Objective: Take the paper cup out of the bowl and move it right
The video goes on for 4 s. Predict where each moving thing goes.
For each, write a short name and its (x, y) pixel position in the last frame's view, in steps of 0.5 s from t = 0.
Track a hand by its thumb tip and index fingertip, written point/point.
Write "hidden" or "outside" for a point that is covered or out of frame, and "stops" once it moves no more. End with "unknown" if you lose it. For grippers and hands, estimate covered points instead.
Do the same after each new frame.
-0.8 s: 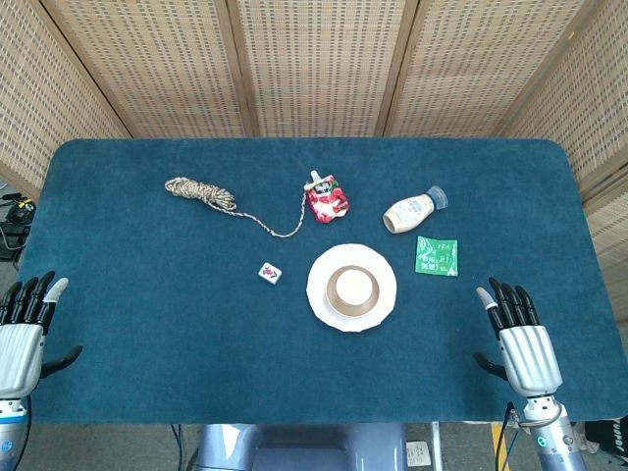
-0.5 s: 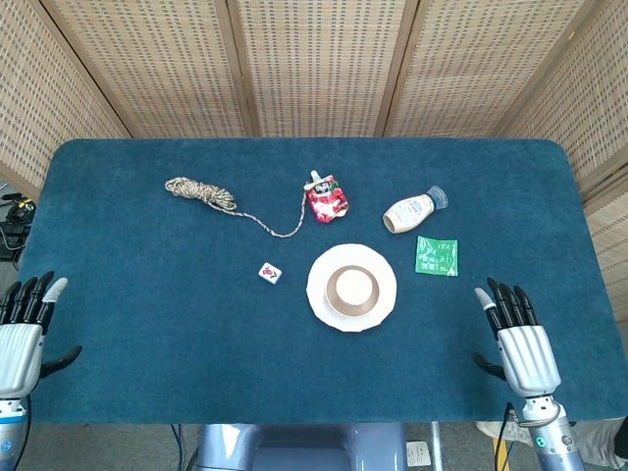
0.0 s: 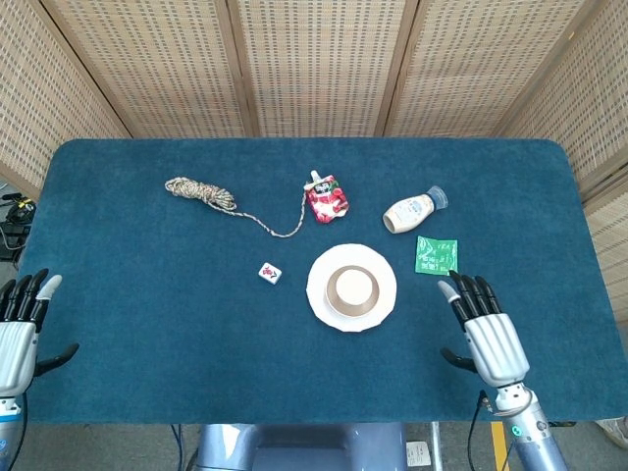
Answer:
white paper cup: (354, 287) (354, 287) (354, 287) (354, 287) (353, 288) (363, 267) (414, 257) (469, 268) (474, 277)
right robot hand: (442, 350)/(440, 283) (379, 334)/(365, 276) (352, 317)/(337, 267) (354, 308)/(341, 263) (353, 306)/(343, 267) (363, 283)/(354, 243) (414, 272)/(412, 230) (466, 281)/(469, 240) (470, 294)/(473, 246)

